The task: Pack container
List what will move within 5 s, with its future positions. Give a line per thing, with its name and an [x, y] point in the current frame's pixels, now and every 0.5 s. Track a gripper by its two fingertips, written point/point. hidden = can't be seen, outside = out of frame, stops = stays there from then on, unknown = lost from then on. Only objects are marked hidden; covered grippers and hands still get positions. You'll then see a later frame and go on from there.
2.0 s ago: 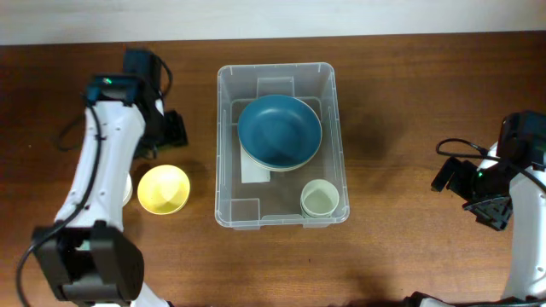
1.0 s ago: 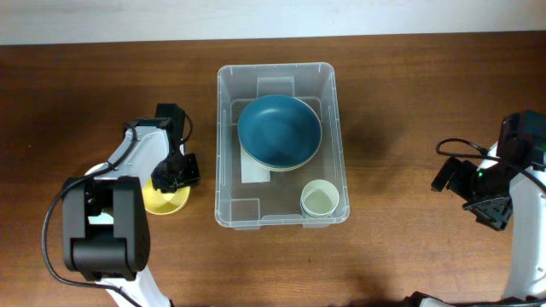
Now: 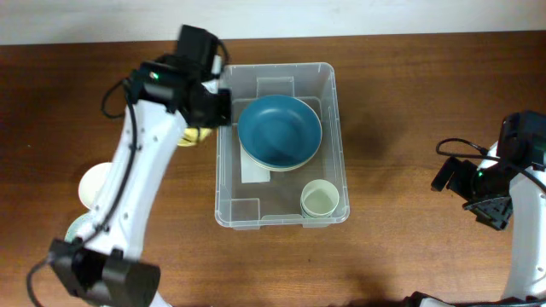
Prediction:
yellow bowl: [189, 122] [229, 166] [247, 189] stops
white bowl: [105, 187] [105, 187] [105, 187] [105, 187] [105, 187] [105, 187] [105, 187] [105, 187] [105, 187] [108, 175] [160, 134]
robot's left gripper: [216, 115]/[216, 115] [271, 174]/[271, 174] [259, 193]/[270, 196] [265, 145]/[268, 146] [237, 145]/[237, 145] [237, 149]/[237, 149] [137, 119]/[167, 114] [99, 174]/[123, 160] [118, 177]/[132, 169] [127, 164]/[127, 164] [179, 111]/[179, 111]

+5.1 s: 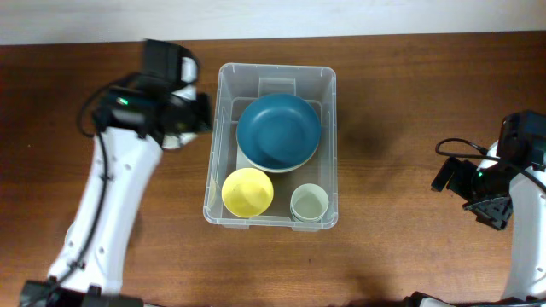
white bowl: [172, 125] [245, 167] [246, 191] [246, 192] [246, 192] [246, 192] [246, 192] [246, 192] [246, 192] [246, 192] hidden
mint green bowl: [93, 239] [93, 239] [93, 239] hidden [93, 239] [99, 240] [108, 220] hidden [245, 174] [245, 191] [245, 192]
robot's left gripper: [200, 116]/[200, 116] [263, 175]/[263, 175] [255, 183]/[268, 187] [151, 162]/[170, 157] [95, 221]/[117, 201] [117, 230]/[131, 216] [129, 204]/[129, 204] [225, 126]/[225, 126] [269, 176]/[269, 176] [253, 175]/[274, 180] [143, 139]/[172, 129]
robot's right gripper: [434, 188]/[475, 216] [434, 188]/[475, 216] [434, 188]/[475, 216] [434, 188]/[475, 216] [434, 188]/[475, 216] [434, 188]/[475, 216] [434, 188]/[475, 216] [434, 188]/[475, 216] [434, 188]/[475, 216] [434, 188]/[475, 216] [430, 145]/[430, 145]

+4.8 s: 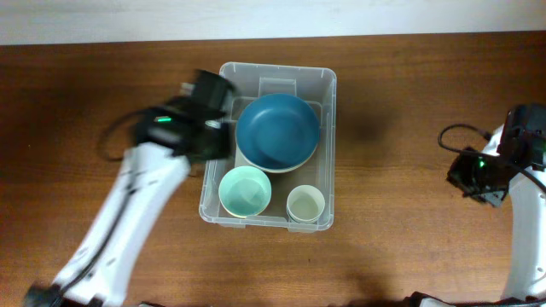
clear plastic bin: [271, 147] [271, 147] [271, 147] [264, 147] [259, 147] [259, 147] [260, 147] [264, 146] stops
robot's left gripper: [194, 143]/[218, 141] [116, 144]/[147, 129] [116, 144]/[147, 129] [116, 144]/[147, 129] [117, 142]/[147, 128] [151, 118]/[161, 115] [177, 106]/[186, 104] [193, 105]/[202, 103] [178, 111]/[204, 105] [136, 100]/[177, 91] [125, 98]/[170, 89]
robot's right gripper: [451, 176]/[457, 180] [368, 125]/[368, 125] [331, 112]/[331, 112] [315, 109]/[322, 108] [370, 125]/[384, 128] [383, 163]/[383, 163] [352, 180]/[352, 180] [341, 184]/[341, 184] [347, 173]/[350, 172] [350, 80]/[391, 77] [361, 81]/[404, 78]

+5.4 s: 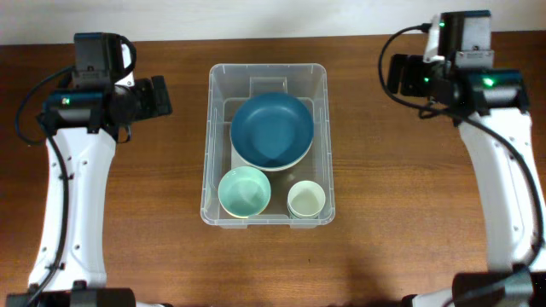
robot's left gripper: [111, 105]/[161, 95] [102, 136]/[156, 127] [108, 200]/[161, 190] [114, 211]/[165, 199] stops
robot's right gripper: [392, 72]/[442, 75] [411, 92]/[465, 99] [404, 181]/[453, 190] [404, 195]/[453, 204] [403, 198]/[452, 206] [392, 203]/[440, 203] [383, 182]/[433, 176] [371, 191]/[416, 182] stops

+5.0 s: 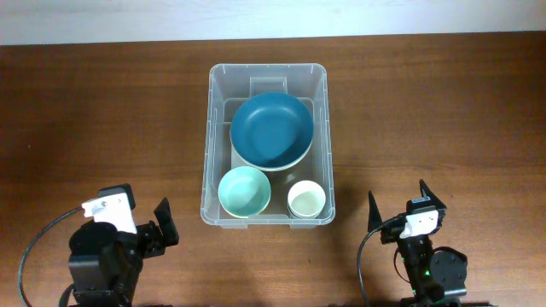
robot's left gripper: [114, 212]/[165, 200] [121, 231]/[169, 219] [127, 197]/[178, 195] [133, 195]/[182, 195] stops

